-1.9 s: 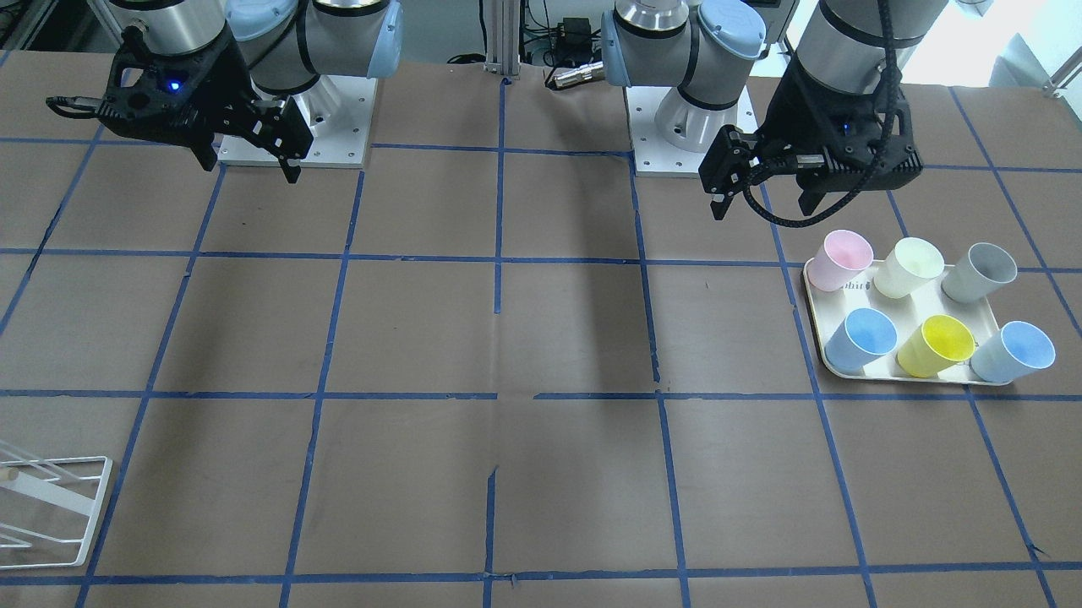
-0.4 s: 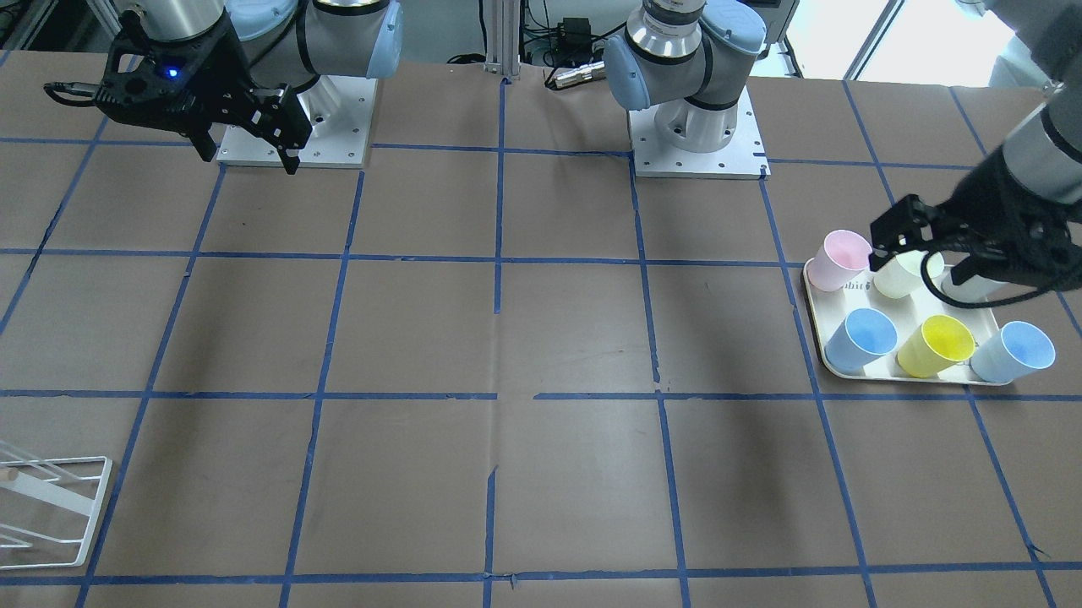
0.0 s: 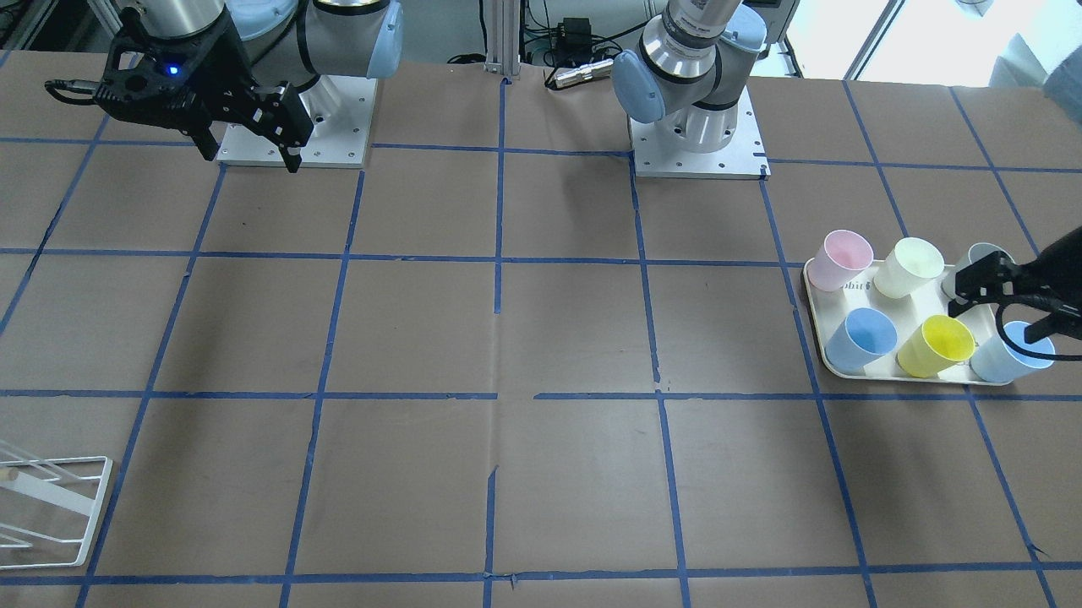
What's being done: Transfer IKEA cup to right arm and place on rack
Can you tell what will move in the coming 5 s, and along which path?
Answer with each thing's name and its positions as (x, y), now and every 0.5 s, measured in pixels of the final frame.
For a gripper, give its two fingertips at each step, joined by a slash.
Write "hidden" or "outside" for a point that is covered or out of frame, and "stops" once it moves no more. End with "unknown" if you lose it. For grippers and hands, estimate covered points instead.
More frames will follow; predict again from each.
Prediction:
yellow cup: (935, 345) (935, 345) (935, 345) (935, 345) (935, 345) (935, 345) (935, 345) (945, 327) (956, 308) (873, 268) (728, 215)
robot's left gripper: (1044, 361)/(977, 334) (1032, 372)/(974, 344) (1000, 371)/(947, 341) (995, 373)/(942, 341) (992, 368)/(942, 343) (982, 365)/(940, 344) (966, 359)/(947, 349) (965, 346)/(964, 345) (1003, 327)/(1002, 326) (915, 277)/(914, 276) (763, 229)/(762, 228)
robot's right gripper: (310, 159)/(237, 152) (390, 131)/(327, 146) (444, 92)/(394, 125) (437, 65)/(407, 113) (445, 43)/(429, 111) (444, 33)/(439, 107) (441, 26)/(446, 100) (440, 18)/(448, 97) (440, 20)/(448, 100) (438, 41)/(446, 114) (433, 46)/(443, 117)

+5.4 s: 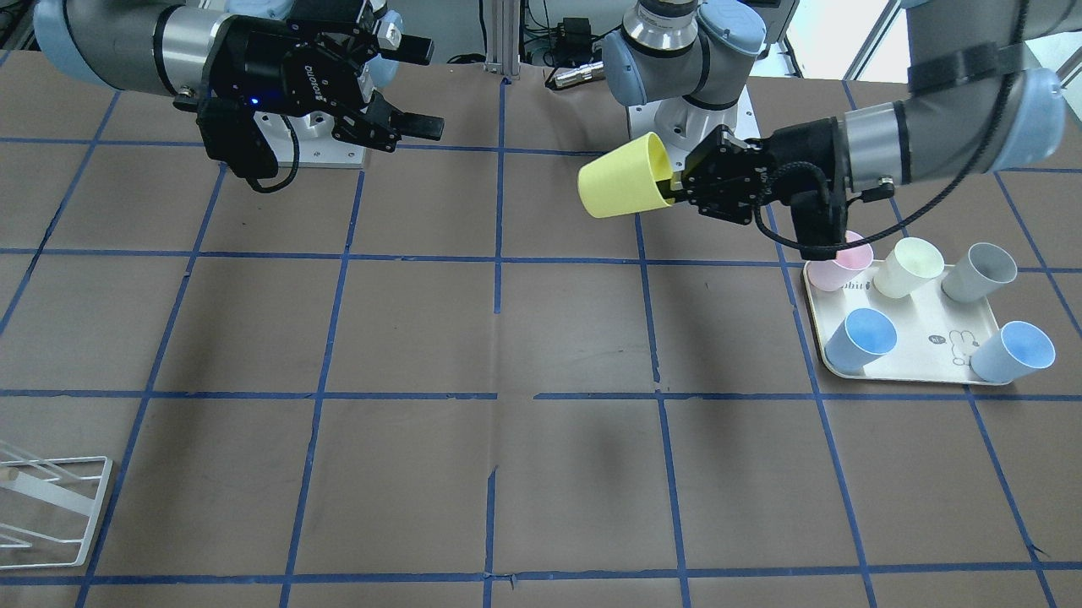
yellow cup: (626, 177) (572, 147) (519, 116) (498, 99) (492, 88) (487, 78) (485, 76) (484, 75) (452, 89) (420, 102) (387, 115)
robot's left gripper: (658, 198)/(657, 197) (551, 150)/(550, 149) (517, 130)/(517, 129) (503, 120)/(503, 118) (497, 110)/(497, 108) (496, 105)/(496, 103) (496, 103)/(496, 101) (496, 101)/(496, 99) (495, 108)/(496, 91) (511, 131)/(516, 62) (533, 133)/(522, 72)
robot's right gripper: (432, 54)/(442, 123) (429, 75)/(441, 137) (423, 80)/(436, 139) (427, 79)/(440, 134) (431, 77)/(443, 130) (445, 70)/(454, 121) (454, 65)/(462, 112) (460, 69)/(466, 108) (459, 72)/(464, 108) (434, 80)/(443, 117) (342, 116)/(351, 146)

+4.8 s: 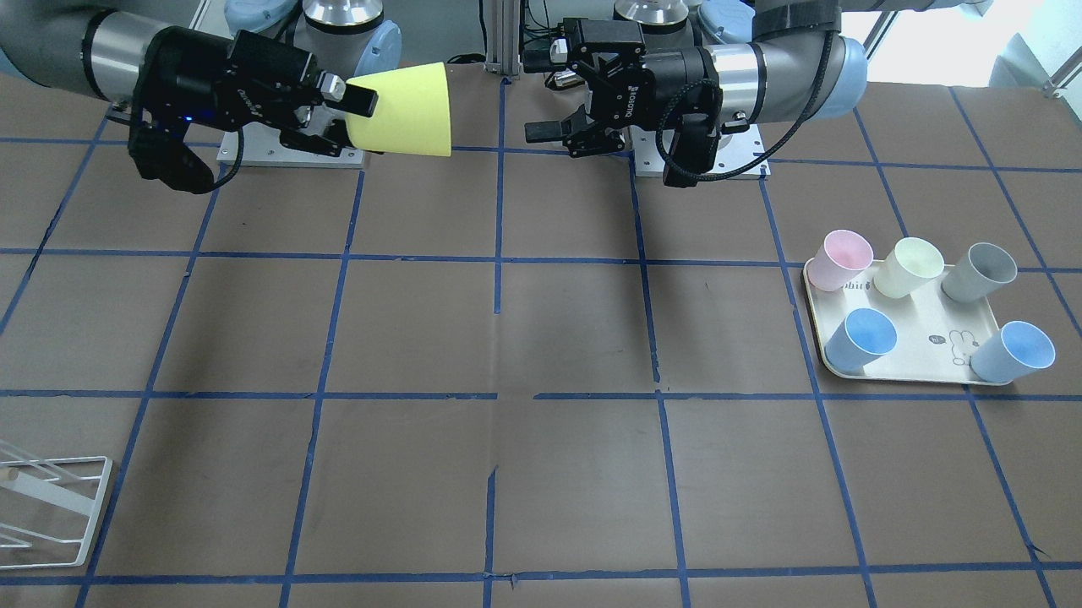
yellow cup: (402, 110) (336, 129) (228, 159) (126, 192) (81, 255) (37, 318) (2, 372) (3, 392) (4, 411) (7, 426) (13, 429)
robot's left gripper: (522, 130)/(521, 64) (561, 163)/(534, 113) (650, 239)/(597, 214) (717, 243)/(643, 234) (754, 216)/(676, 216) (798, 205)/(719, 207) (804, 210)/(724, 209) (797, 212)/(718, 210) (797, 213)/(717, 212) (798, 215)/(718, 215) (795, 208)/(711, 206)
robot's right gripper: (381, 103)/(392, 136) (306, 110)/(304, 138) (232, 134)/(199, 154) (139, 181)/(87, 190) (74, 260)/(14, 265) (9, 318)/outside outside outside outside outside (5, 418)/outside

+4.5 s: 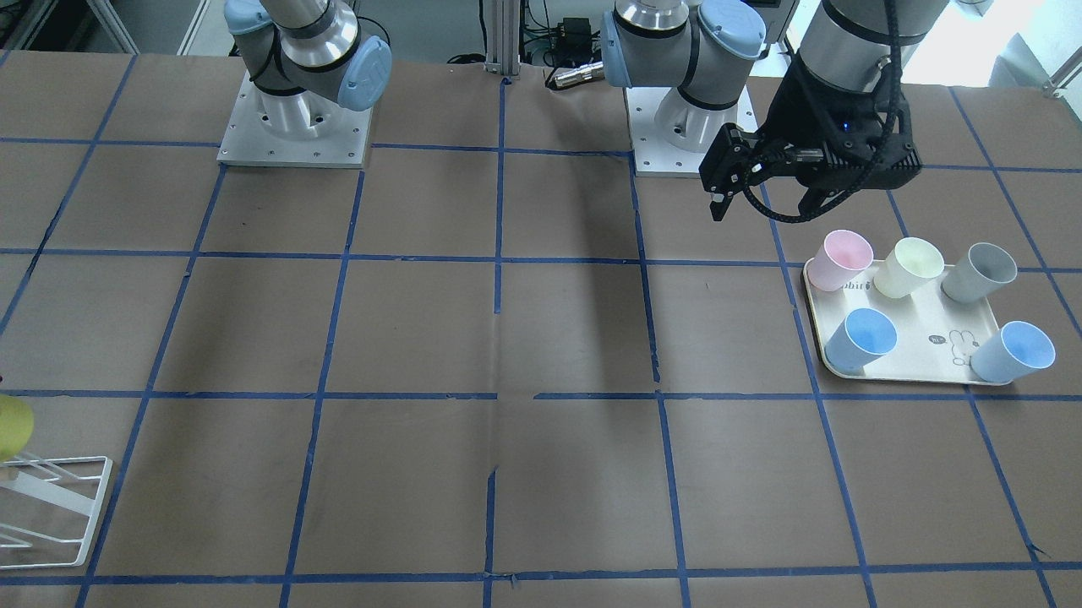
robot's left gripper: (798, 215)/(718, 215) (796, 209)/(712, 206) (790, 201)/(706, 199) stops
robot's right gripper: outside (5, 418)/outside (17, 423)/outside (20, 423)/outside (24, 423)/outside (28, 413)/outside (37, 348)/outside (129, 252)/(48, 248) (271, 201)/(191, 191) (307, 154)/(229, 144) (309, 155)/(232, 145)

